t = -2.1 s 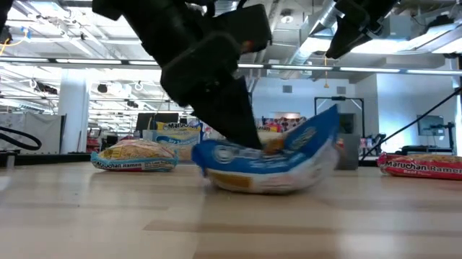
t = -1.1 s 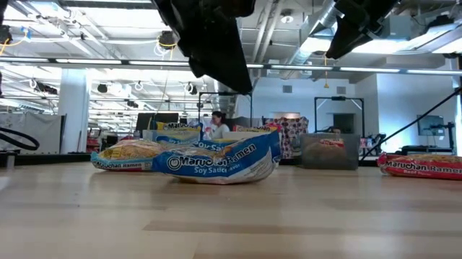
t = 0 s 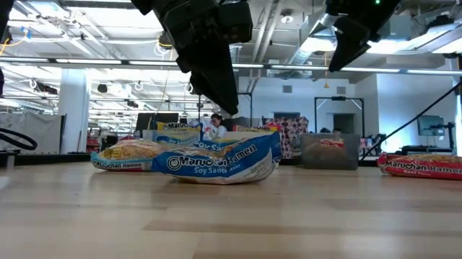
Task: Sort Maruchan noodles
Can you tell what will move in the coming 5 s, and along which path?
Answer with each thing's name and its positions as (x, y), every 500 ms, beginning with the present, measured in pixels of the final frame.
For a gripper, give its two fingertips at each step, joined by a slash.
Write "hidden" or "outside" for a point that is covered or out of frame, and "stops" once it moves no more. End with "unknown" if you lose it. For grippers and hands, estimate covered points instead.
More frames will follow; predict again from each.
dark blue soy sauce ramen packet: (218, 161) (218, 161) (229, 163) (234, 161) (219, 159) (204, 147) (206, 127) (185, 89) (181, 103) (176, 116) (175, 126)
robot's left gripper: (236, 111)/(236, 105) (236, 119)/(237, 113) (229, 168)/(229, 166) (225, 190)/(225, 192) (224, 173)/(224, 173) (222, 141)/(222, 141) (222, 118)/(222, 118) (197, 82)/(197, 82) (188, 93)/(188, 93) (185, 103)/(185, 103) (178, 117)/(178, 117)

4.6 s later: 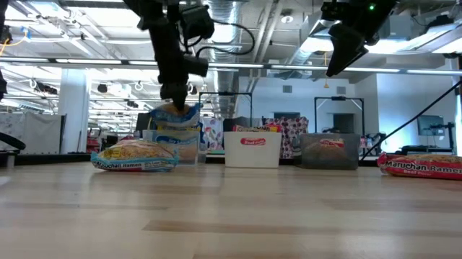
dark blue soy sauce ramen packet: (175, 119) (174, 127) (175, 134) (177, 138) stops
robot's left gripper: (182, 108)/(182, 108) (180, 119)/(180, 119) (182, 124)/(182, 125) (183, 118)/(186, 120) (177, 116)/(179, 115) (170, 130)/(173, 130) (171, 133)/(174, 131) (177, 113)/(181, 111) (170, 78)/(171, 75) (145, 56)/(146, 50) (144, 39)/(144, 30)
robot's right gripper: (327, 75)/(334, 73) (327, 75)/(334, 73) (327, 75)/(334, 73) (327, 76)/(334, 73) (328, 76)/(334, 73) (327, 76)/(334, 73) (327, 76)/(334, 73) (327, 75)/(334, 73) (365, 91)/(372, 90) (414, 121)/(423, 118) (439, 140)/(449, 138)

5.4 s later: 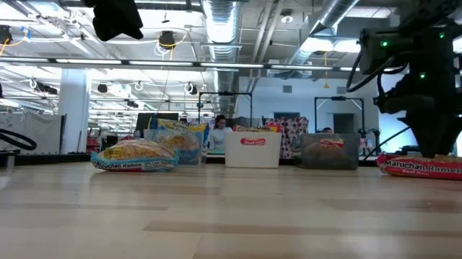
red beef ramen packet: (422, 167) (415, 165) (398, 152) (349, 114) (291, 64) (262, 60) (256, 86) (254, 114) (253, 132) (253, 138) (253, 140)
robot's right gripper: (426, 160)/(441, 158) (425, 167)/(432, 166) (413, 151)/(413, 151) (360, 109)/(360, 109) (295, 61)/(295, 61) (269, 51)/(269, 51) (258, 91)/(258, 90) (257, 113)/(257, 113) (262, 131)/(262, 130) (258, 129)/(262, 123) (264, 119)/(268, 112)

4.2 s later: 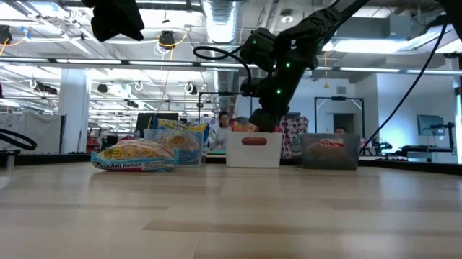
light blue and yellow ramen packet: (134, 156) (134, 156) (134, 156) (134, 156) (134, 156) (134, 156) (136, 157) (144, 155) (138, 155) (173, 125) (194, 95)
robot's left gripper: (143, 37)/(143, 29) (142, 38)/(142, 30) (139, 43)/(140, 35) (143, 46)/(145, 35) (138, 79)/(141, 69) (141, 113)/(145, 107) (138, 152)/(140, 153) (133, 168)/(135, 169) (147, 155)/(147, 155) (183, 114)/(183, 114) (203, 83)/(203, 83)
robot's right gripper: (261, 132)/(263, 130) (261, 122)/(266, 116) (265, 110)/(269, 104) (275, 74)/(280, 70) (300, 43)/(306, 41) (300, 45)/(305, 44) (300, 44)/(306, 44) (300, 44)/(306, 44) (299, 44)/(304, 44) (297, 29)/(301, 40) (320, 61)/(321, 72)

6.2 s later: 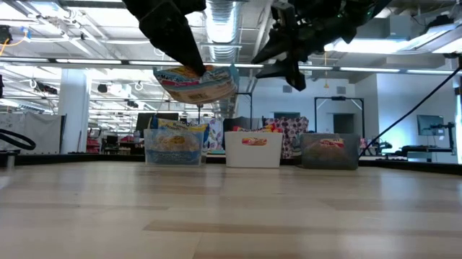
light blue and yellow ramen packet: (196, 84) (201, 81) (215, 68) (220, 59) (222, 57) (224, 55) (228, 54) (242, 84) (268, 86) (299, 88) (320, 105)
robot's left gripper: (204, 73)/(204, 73) (209, 69)/(209, 69) (221, 56)/(221, 56) (227, 49)/(227, 49) (230, 45)/(230, 45) (231, 43)/(231, 43) (233, 41)/(233, 41) (232, 41)/(234, 39) (228, 34)/(231, 29) (223, 21)/(226, 16) (223, 23)/(226, 18)
robot's right gripper: (252, 61)/(256, 76) (252, 59)/(258, 79) (247, 50)/(254, 72) (242, 42)/(249, 64) (243, 45)/(251, 67) (245, 53)/(248, 60) (247, 57)/(247, 58) (251, 64)/(251, 64) (264, 63)/(264, 63) (304, 57)/(304, 57) (319, 78)/(319, 78)

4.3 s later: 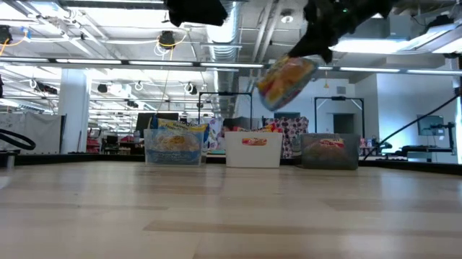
light blue and yellow ramen packet: (285, 83) (320, 96) (319, 117) (320, 128) (323, 130) (326, 131) (327, 133) (326, 138) (329, 138) (328, 137) (330, 141)
robot's left gripper: (223, 21)/(226, 16) (223, 22)/(226, 16) (221, 26)/(224, 21) (219, 29)/(222, 25) stops
robot's right gripper: (288, 54)/(288, 55) (319, 71)/(319, 71) (314, 95)/(314, 95) (316, 107)/(317, 108) (327, 111)/(329, 110) (343, 102)/(349, 104) (341, 125)/(347, 126) (338, 143)/(345, 143) (350, 132)/(357, 132) (316, 110)/(323, 112) (334, 126)/(342, 127)

